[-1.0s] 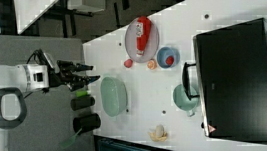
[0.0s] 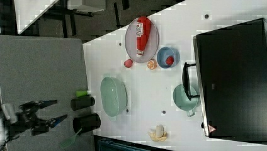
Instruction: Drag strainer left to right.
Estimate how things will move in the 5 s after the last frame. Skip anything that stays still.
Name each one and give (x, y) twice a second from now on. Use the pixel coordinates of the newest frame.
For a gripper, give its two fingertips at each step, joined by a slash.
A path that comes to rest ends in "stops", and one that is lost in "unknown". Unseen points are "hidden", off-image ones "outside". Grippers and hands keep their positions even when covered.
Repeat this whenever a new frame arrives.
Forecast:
green oval strainer: (113, 96) (113, 96) (113, 96) (113, 96) (113, 96) (114, 97) (118, 96) (126, 96) (135, 94) (144, 91) (148, 91)
black two-finger gripper: (57, 101)/(67, 116) (79, 101)/(84, 116) (98, 98)/(101, 113) (114, 94)/(117, 109) (116, 91)/(119, 108) (117, 91)/(119, 108) (121, 86)/(123, 103) (130, 86)/(132, 104) (140, 84)/(142, 103) (149, 80)/(151, 99) (150, 81)/(153, 100)

